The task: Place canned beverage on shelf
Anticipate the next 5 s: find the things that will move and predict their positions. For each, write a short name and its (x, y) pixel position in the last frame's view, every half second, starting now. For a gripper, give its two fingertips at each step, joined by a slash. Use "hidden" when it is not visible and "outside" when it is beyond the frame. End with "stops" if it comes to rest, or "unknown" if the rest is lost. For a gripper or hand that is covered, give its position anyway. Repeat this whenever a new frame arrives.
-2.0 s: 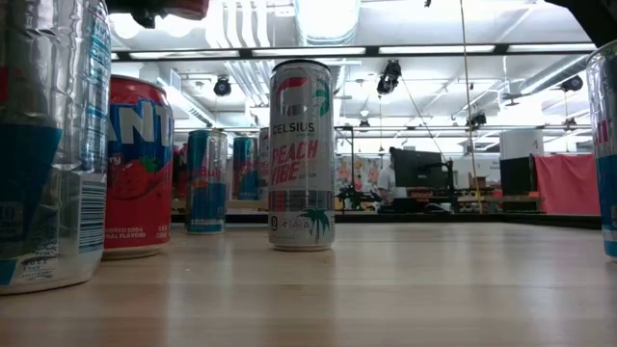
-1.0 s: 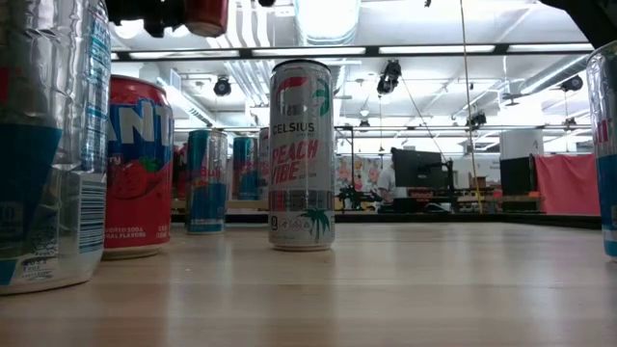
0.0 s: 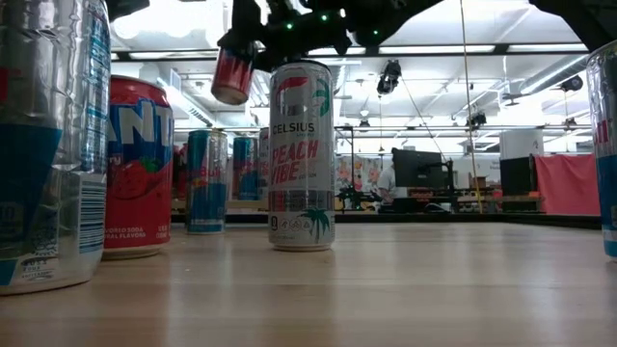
red soda can: (234, 71) (222, 101) (214, 127) (213, 148) (212, 169) (213, 170) (216, 171) (216, 171) (216, 171) (216, 171) (208, 171)
robot's right gripper: (220, 43)/(239, 59) (219, 81)/(240, 92) (185, 95)/(208, 102) (184, 124)/(208, 129) (192, 146)/(216, 149) (191, 147)/(219, 150) (196, 144)/(223, 146) (194, 140)/(223, 143) (219, 99)/(244, 104) (242, 130)/(243, 131) (229, 156)/(229, 156)

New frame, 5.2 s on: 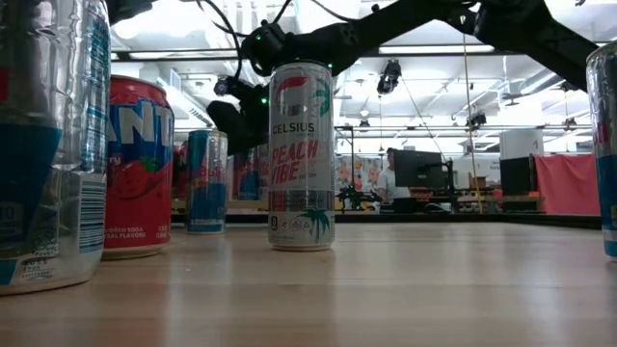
robot's left gripper: (154, 7)/outside (185, 47)/(195, 44) (207, 85)/(209, 86) (210, 110)/(210, 110) (205, 133)/(205, 133) (195, 133)/(195, 133) (196, 128)/(196, 128) (216, 134)/(216, 134) (210, 140)/(210, 140) (188, 122)/(188, 122) (188, 133)/(188, 133)
robot's right gripper: (226, 153)/(226, 153) (251, 92)/(251, 92) (312, 38)/(312, 38) (344, 46)/(344, 46) (352, 51)/(352, 51) (352, 53)/(352, 53) (353, 55)/(353, 55) (353, 57)/(353, 57) (353, 59)/(353, 59) stops

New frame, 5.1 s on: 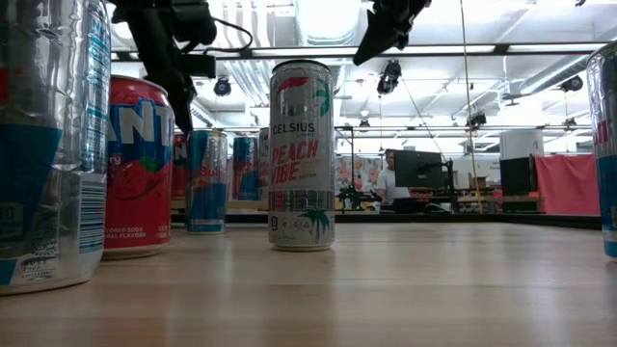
robot's left gripper: (189, 136)/(189, 136) (182, 141)/(182, 141) (182, 128)/(182, 128) (186, 128)/(186, 128) (179, 132)/(179, 132) (174, 133)/(174, 133) (179, 132)/(179, 132) (176, 137)/(176, 137) (173, 135)/(173, 135) (178, 131)/(178, 131) (192, 133)/(192, 133)

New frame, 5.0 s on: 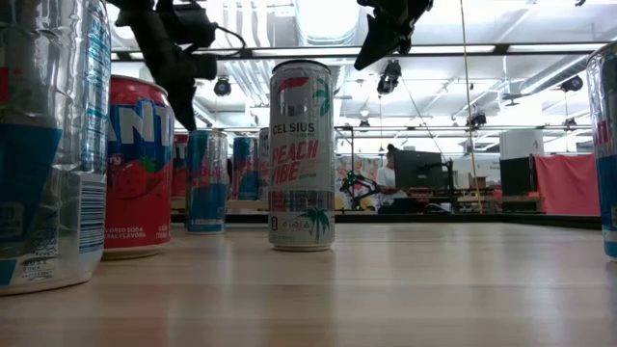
robot's left gripper: (192, 133)/(192, 133) (188, 141)/(188, 141) (204, 98)/(204, 98) (217, 35)/(217, 35) (212, 24)/(212, 24) (201, 36)/(201, 36) (184, 30)/(184, 30) (186, 31)/(186, 31) (190, 35)/(190, 35) stops
robot's right gripper: (356, 69)/(356, 69) (356, 69)/(356, 69) (354, 68)/(354, 68) (329, 64)/(329, 64) (259, 55)/(259, 55) (228, 97)/(228, 97) (212, 116)/(214, 117) (198, 114)/(222, 123) (199, 128)/(227, 139) (193, 151)/(220, 158) (199, 145)/(215, 151)

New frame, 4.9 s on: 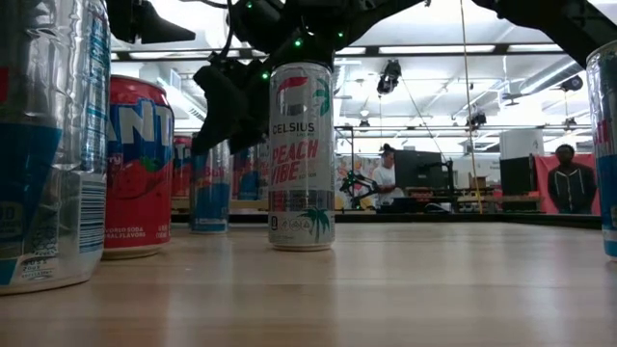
blue and silver Red Bull can: (210, 182) (201, 122) (213, 133) (225, 143) (235, 153) (238, 160) (240, 161) stops
robot's right gripper: (198, 149)/(214, 155) (194, 90)/(209, 101) (216, 101)/(229, 109) (222, 117)/(235, 123) (225, 126)/(238, 131) (228, 133)/(241, 138) (231, 137)/(247, 141) (229, 122)/(247, 127) (240, 97)/(256, 104) (260, 129)/(265, 131) (253, 137)/(253, 137)

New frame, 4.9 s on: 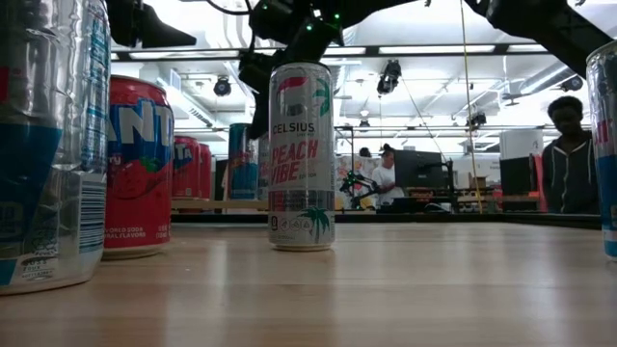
robot's right gripper: (253, 137)/(253, 137) (249, 136)/(249, 136) (241, 146)/(241, 146) (240, 145)/(240, 145) (242, 145)/(242, 145) (240, 140)/(240, 140) (239, 138)/(239, 138) (249, 148)/(249, 148) (249, 145)/(249, 145) (250, 149)/(250, 149) (241, 123)/(241, 123)

